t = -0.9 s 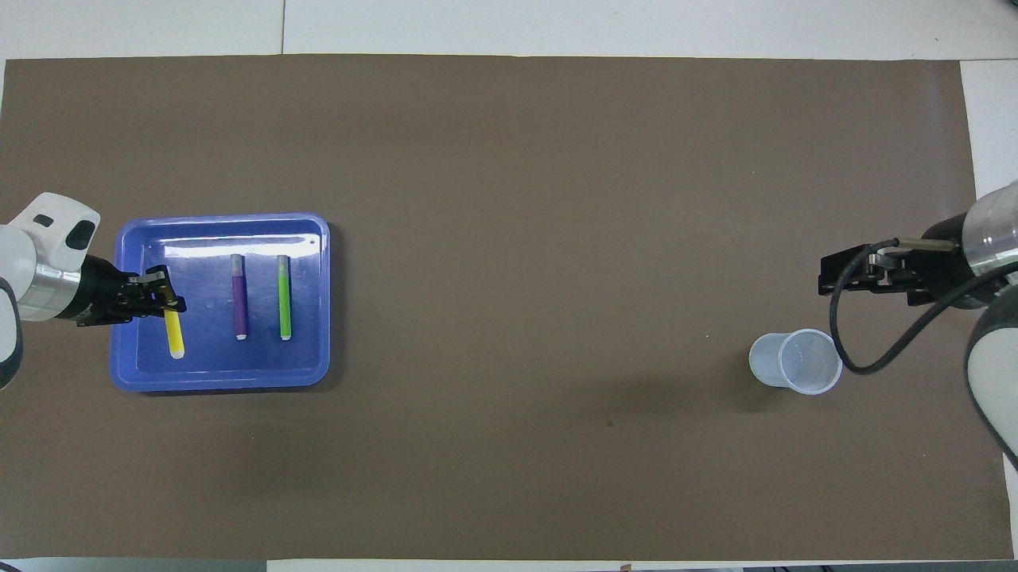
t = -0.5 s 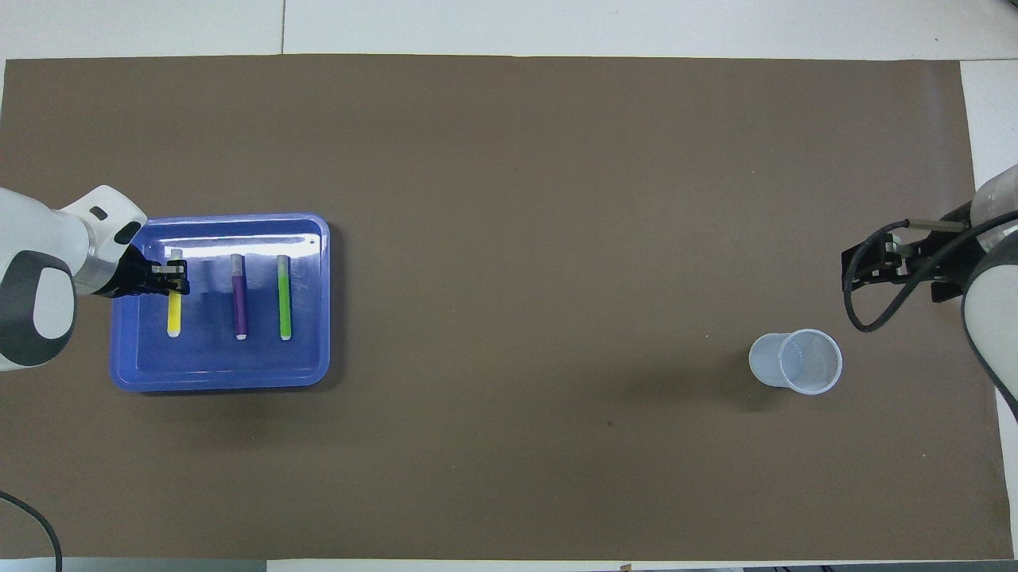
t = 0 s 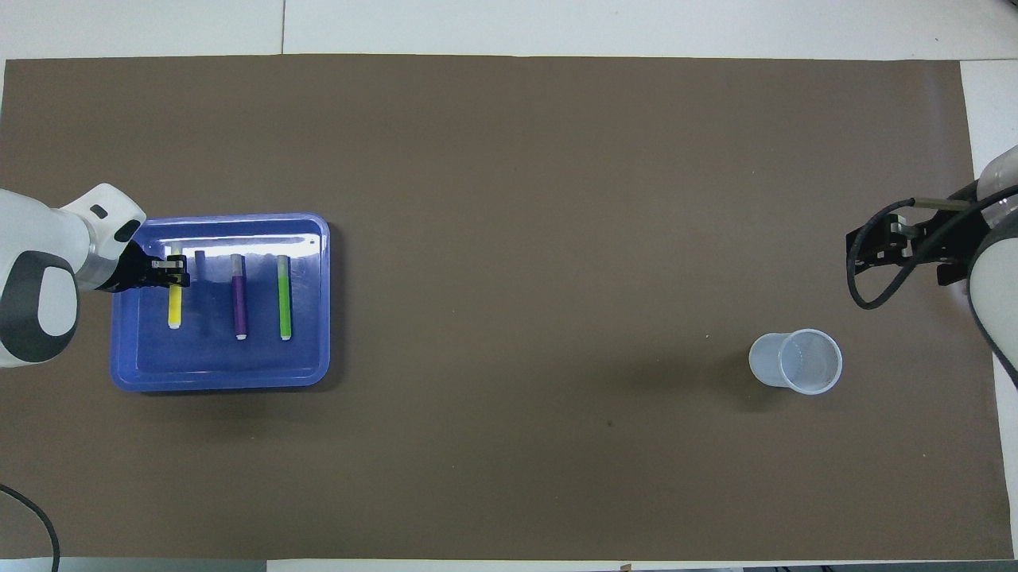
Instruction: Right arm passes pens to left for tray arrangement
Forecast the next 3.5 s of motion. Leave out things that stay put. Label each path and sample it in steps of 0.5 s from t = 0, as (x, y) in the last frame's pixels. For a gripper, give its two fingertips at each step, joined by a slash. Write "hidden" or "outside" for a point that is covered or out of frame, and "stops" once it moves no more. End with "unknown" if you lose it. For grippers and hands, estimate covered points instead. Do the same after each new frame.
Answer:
robot's left gripper: (181, 278)/(172, 280) (193, 276)/(159, 281) (193, 261)/(136, 268) (182, 254)/(111, 254) (114, 304)/(24, 305) (120, 268)/(27, 269) (139, 262)/(50, 263) (143, 256)/(54, 257)
robot's right gripper: (940, 275)/(854, 266) (957, 278)/(868, 269) outside/(937, 269) outside/(937, 274) stops

